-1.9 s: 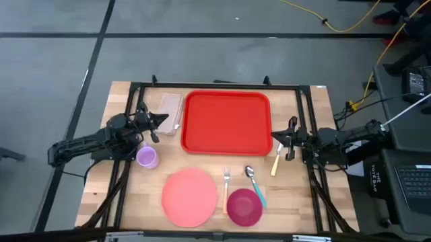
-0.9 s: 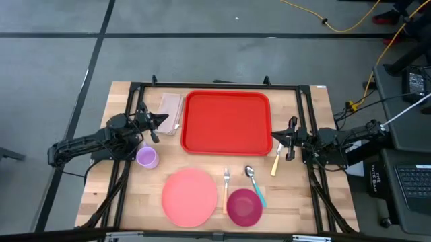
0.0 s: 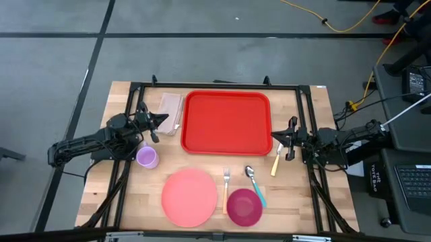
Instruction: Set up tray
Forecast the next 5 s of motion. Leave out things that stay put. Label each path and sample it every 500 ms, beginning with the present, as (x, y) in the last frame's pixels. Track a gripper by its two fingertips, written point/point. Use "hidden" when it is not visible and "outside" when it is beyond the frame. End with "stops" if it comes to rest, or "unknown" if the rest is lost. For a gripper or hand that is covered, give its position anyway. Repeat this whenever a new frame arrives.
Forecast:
robot's left gripper: (169, 115)/(169, 115) (169, 115)/(169, 115) (169, 115)/(169, 115) (169, 115)/(169, 115) (169, 115)/(169, 115) (169, 115)/(169, 115) (169, 115)/(169, 115) (169, 115)/(169, 115) (170, 118)/(170, 118) (172, 116)/(172, 116) (178, 127)/(178, 127)
robot's right gripper: (271, 135)/(271, 133) (271, 135)/(271, 133) (271, 135)/(271, 133) (271, 135)/(271, 133) (271, 135)/(271, 133) (271, 135)/(271, 133) (271, 135)/(271, 133) (271, 135)/(271, 133) (271, 132)/(271, 131) (269, 127)/(269, 127) (263, 125)/(264, 124)

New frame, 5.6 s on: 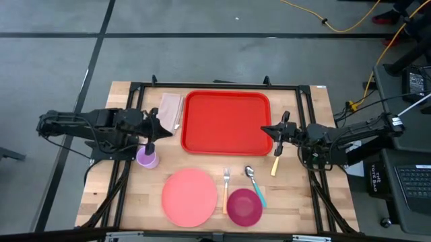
robot's left gripper: (172, 135)/(172, 135) (170, 139)/(170, 139) (163, 141)/(163, 141) (154, 147)/(154, 147) (152, 146)/(153, 148) (146, 143)/(150, 148) (145, 146)/(149, 151) (139, 148)/(143, 154) (141, 148)/(145, 153) (144, 151)/(147, 157) (145, 155)/(145, 156)

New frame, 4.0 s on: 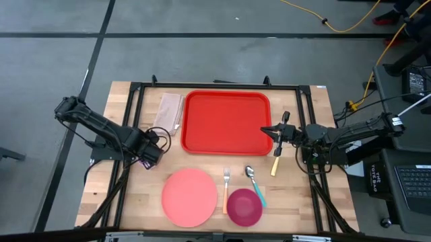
lavender plastic mug: (148, 157) (149, 159) (150, 162) (152, 160) (158, 154) (172, 143) (187, 117) (194, 104) (199, 94) stops
robot's left gripper: (141, 148)/(145, 153) (144, 151)/(147, 157) (145, 155)/(145, 156) (146, 154)/(146, 154) (149, 150)/(149, 150) (164, 139)/(164, 139) (178, 110)/(178, 110) (188, 94)/(188, 94) (191, 88)/(191, 88) (191, 88)/(191, 88) (187, 89)/(187, 89)

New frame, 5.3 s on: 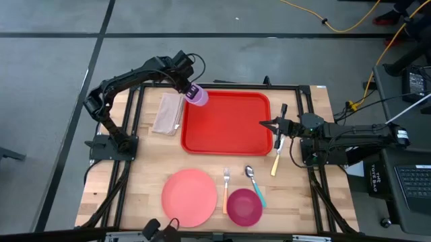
lavender plastic mug: (197, 95) (202, 100) (203, 102) (200, 101) (200, 100) (198, 98) (197, 97) (198, 99) stops
robot's left gripper: (189, 90)/(189, 90) (197, 89)/(197, 89) (193, 99)/(193, 99) (193, 97)/(193, 97) (193, 96)/(193, 96) (190, 92)/(191, 92) (190, 92)/(190, 92) (192, 96)/(192, 97) (192, 96)/(193, 97) (193, 90)/(196, 93) (198, 88)/(200, 91)

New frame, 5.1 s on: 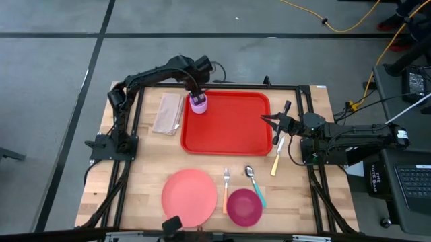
robot's left gripper: (194, 90)/(196, 94) (199, 106)/(198, 110) (199, 108)/(200, 112) (199, 109)/(199, 113) (199, 105)/(199, 109) (199, 105)/(199, 108) (201, 106)/(201, 108) (202, 105)/(203, 106) (200, 106)/(200, 108) (201, 108)/(201, 108) (204, 105)/(204, 105)

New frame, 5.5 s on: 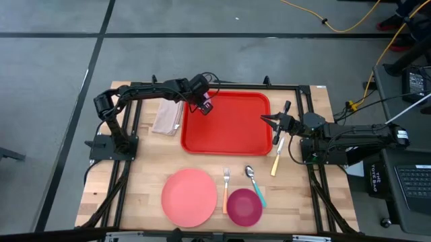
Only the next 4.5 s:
robot's left gripper: (205, 100)/(205, 100) (204, 100)/(205, 101) (206, 102)/(207, 103) (207, 100)/(209, 102) (209, 97)/(211, 100) (214, 87)/(216, 91) (205, 93)/(206, 95) (199, 122)/(199, 122) (193, 136)/(193, 136) (190, 150)/(190, 150)

